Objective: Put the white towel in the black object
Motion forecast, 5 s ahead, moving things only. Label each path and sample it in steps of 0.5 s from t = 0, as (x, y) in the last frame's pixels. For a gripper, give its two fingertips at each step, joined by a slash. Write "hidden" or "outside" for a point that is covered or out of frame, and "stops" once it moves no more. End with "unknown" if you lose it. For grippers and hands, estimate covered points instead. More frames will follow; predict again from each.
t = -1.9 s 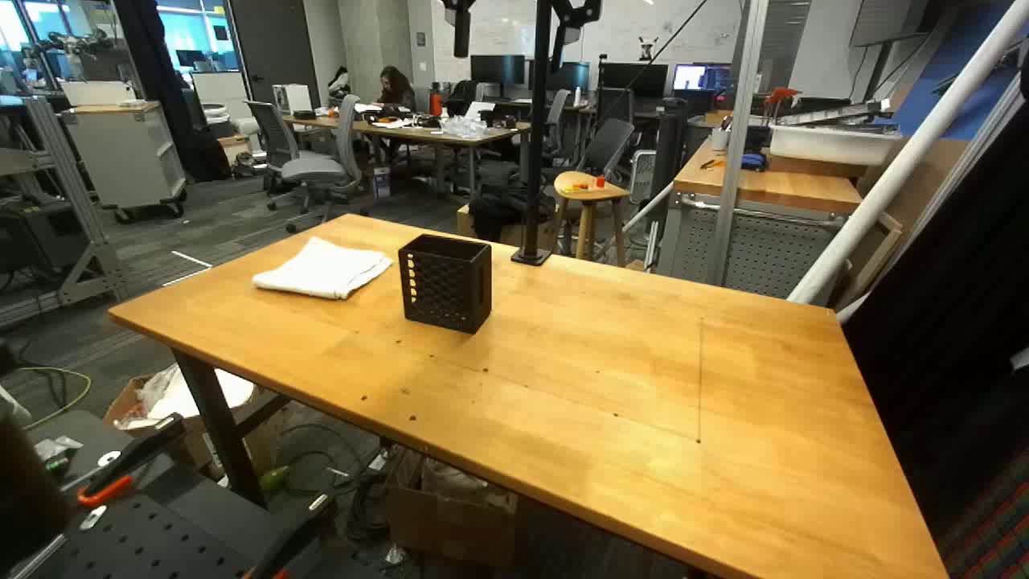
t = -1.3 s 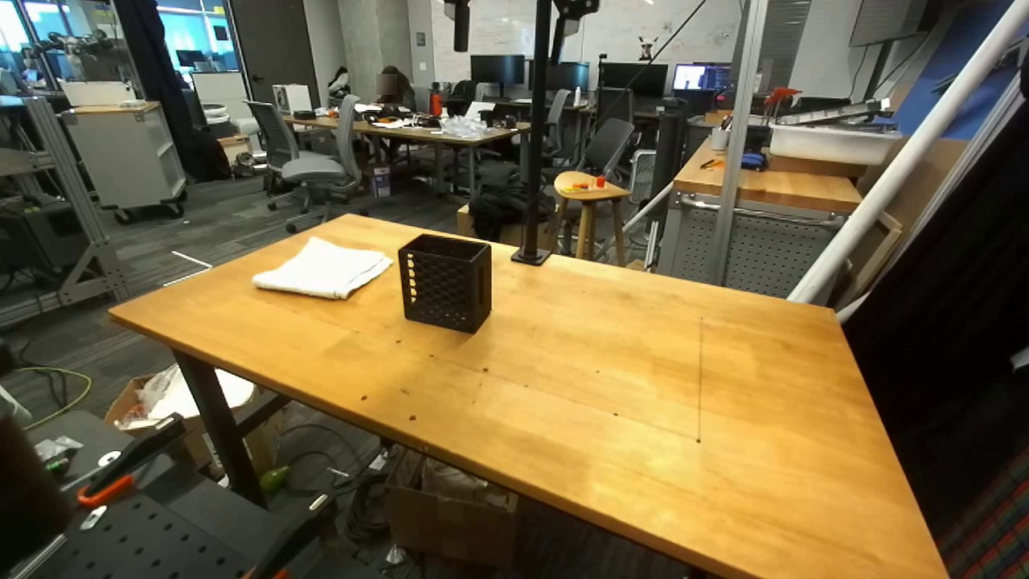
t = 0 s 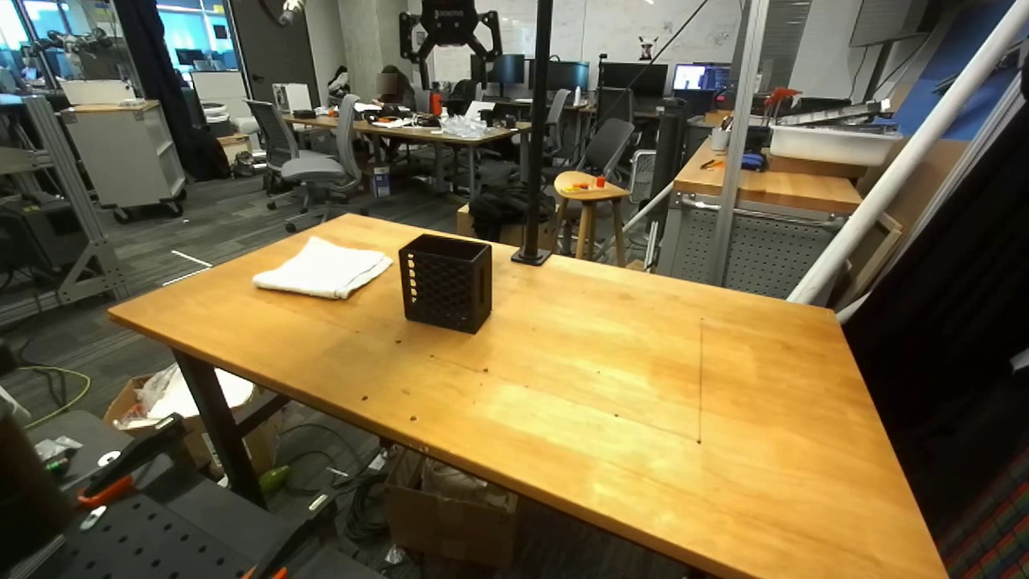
white towel: (323, 269) (323, 269) (323, 269) (323, 269) (323, 269) (323, 269) (323, 269) (323, 270) (322, 269) (329, 267) (368, 238)
gripper: (486, 88)/(432, 90) (446, 109)/(398, 109) (394, 140)/(350, 139) (376, 177)/(334, 176) (371, 206)/(330, 205) (349, 235)/(309, 231) (336, 254)/(297, 248) (337, 271)/(299, 265) (330, 271)/(306, 265) (329, 265)/(322, 263) (370, 232)/(369, 232)

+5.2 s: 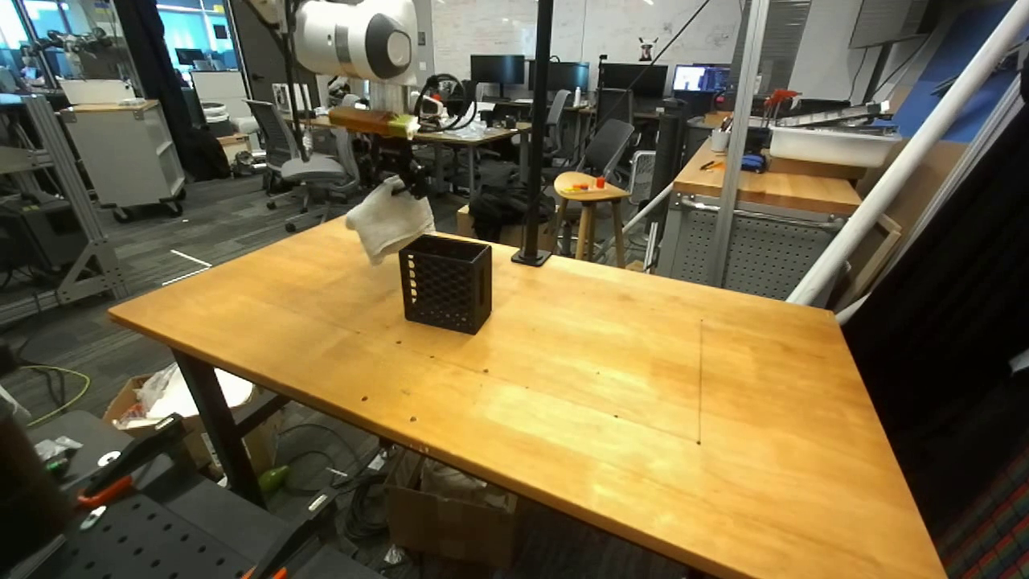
white towel: (389, 219) (439, 174) (456, 201) (448, 233) (436, 250) (438, 256) (433, 259) (427, 256) (434, 254) stops
gripper: (394, 211)/(393, 211) (445, 161)/(443, 161) (463, 190)/(462, 190) (448, 232)/(446, 232) (429, 247)/(427, 247) (433, 255)/(431, 255) (417, 267)/(416, 267) (415, 265)/(412, 263) (459, 252)/(427, 241) (484, 233)/(439, 222) (470, 225)/(456, 222)

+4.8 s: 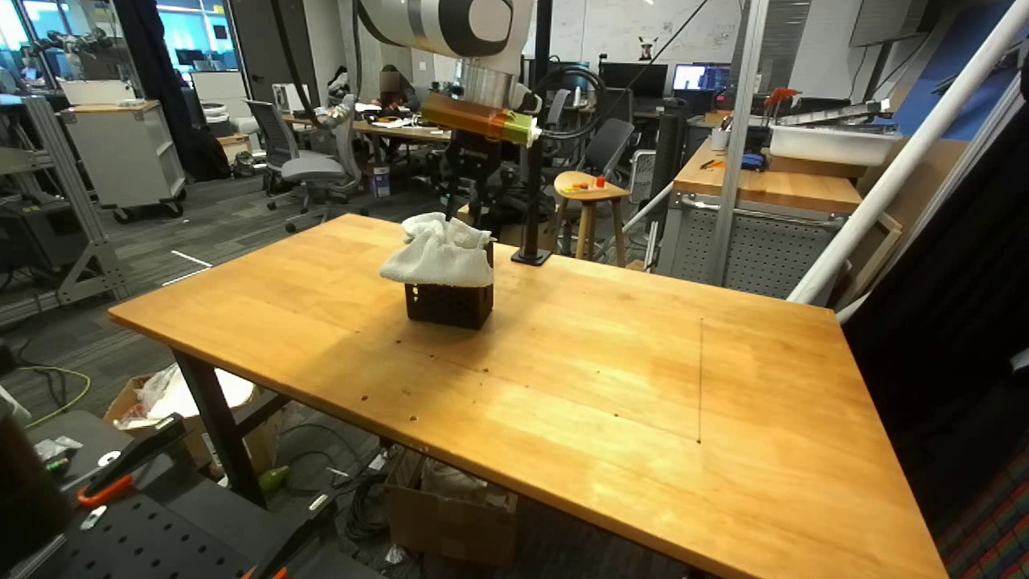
white towel: (439, 253) (439, 253) (439, 254) (443, 254) (448, 254) (453, 244) (470, 247) stops
black perforated basket: (449, 281) (449, 281) (449, 281) (451, 282) (455, 283) (456, 279) (473, 278) stops
gripper: (477, 228)/(450, 222) (457, 223)/(456, 223) (435, 232)/(434, 232) (434, 252)/(433, 252) (445, 265)/(444, 264) (440, 271)/(439, 270) (457, 267)/(456, 267) (500, 244)/(499, 244) (529, 202)/(528, 202) (481, 222)/(480, 222) (453, 240)/(452, 240)

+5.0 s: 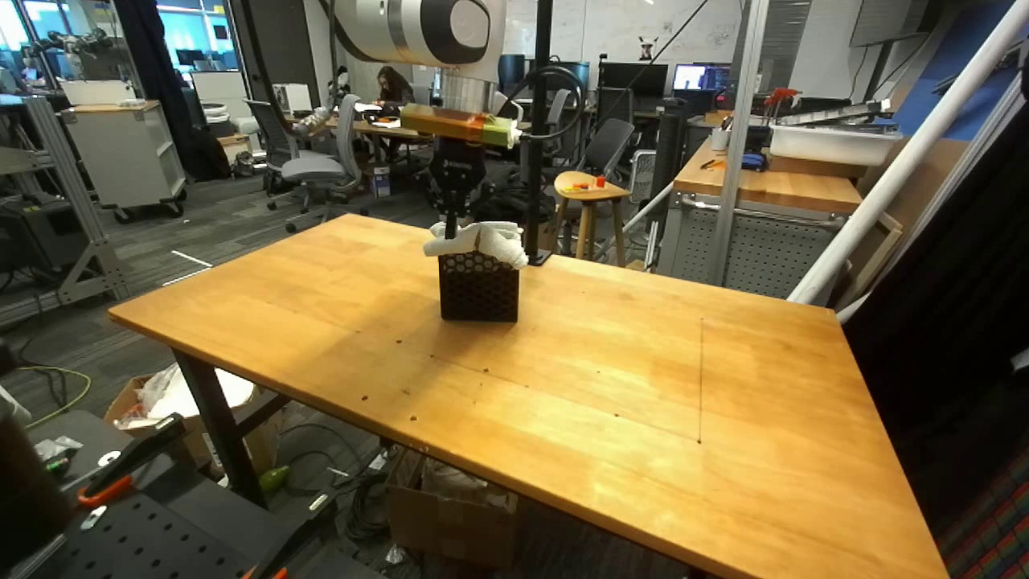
white towel: (478, 248) (478, 248) (480, 250) (482, 252) (482, 252) (482, 250) (481, 247) (477, 249) (470, 258) (464, 266) (461, 272)
black perforated basket: (479, 277) (479, 277) (479, 279) (480, 282) (481, 282) (481, 281) (481, 280) (479, 280) (470, 278) (464, 274) (459, 270)
gripper: (453, 240)/(452, 240) (459, 247)/(458, 247) (474, 254)/(473, 254) (481, 262)/(480, 261) (490, 261)/(489, 261) (506, 247)/(505, 247) (492, 239)/(491, 239) (468, 241)/(467, 241) (463, 251)/(462, 251) (434, 271)/(433, 270) (406, 275)/(405, 274)

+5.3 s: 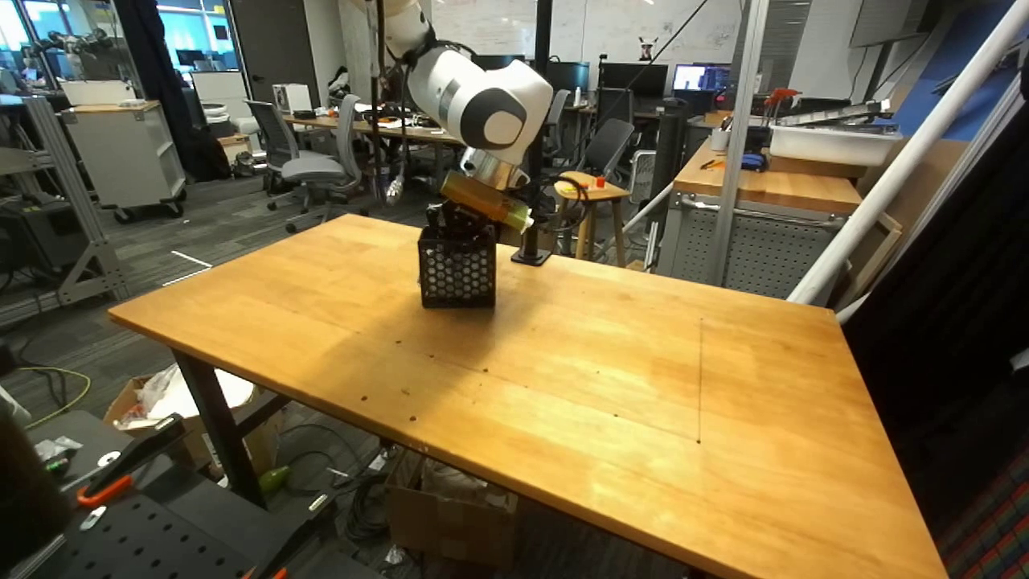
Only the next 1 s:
gripper: (443, 264)/(442, 264) (505, 212)/(501, 212) (535, 201)/(505, 196)

